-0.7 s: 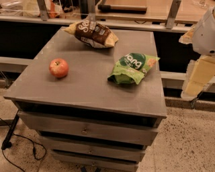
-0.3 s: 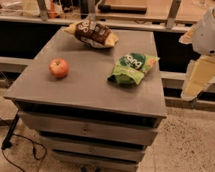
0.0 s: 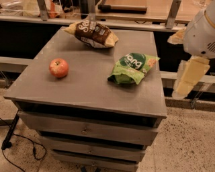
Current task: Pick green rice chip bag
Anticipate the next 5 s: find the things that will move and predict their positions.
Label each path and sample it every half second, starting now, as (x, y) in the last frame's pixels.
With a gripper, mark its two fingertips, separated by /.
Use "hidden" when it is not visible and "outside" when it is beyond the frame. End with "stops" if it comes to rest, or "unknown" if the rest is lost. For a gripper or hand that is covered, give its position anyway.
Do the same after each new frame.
green rice chip bag: (132, 68) (132, 68) (132, 68) (132, 68) (132, 68) (131, 67) (128, 63) (127, 64) (126, 61) (124, 56) (122, 51)
robot gripper: (168, 41)/(177, 97) (148, 40)/(158, 96) (137, 40)/(147, 93) (132, 39)/(139, 89) (130, 42)/(137, 89) (129, 49)/(136, 88) (127, 60)/(131, 81) (126, 62)/(129, 79) (126, 59)/(128, 75) (127, 53)/(128, 68) (129, 47)/(130, 62)

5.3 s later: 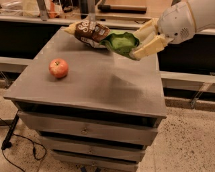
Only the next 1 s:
green rice chip bag: (123, 45) (122, 39) (122, 38)
robot gripper: (131, 38)/(132, 55) (133, 33)/(131, 49) (133, 32)/(130, 48)

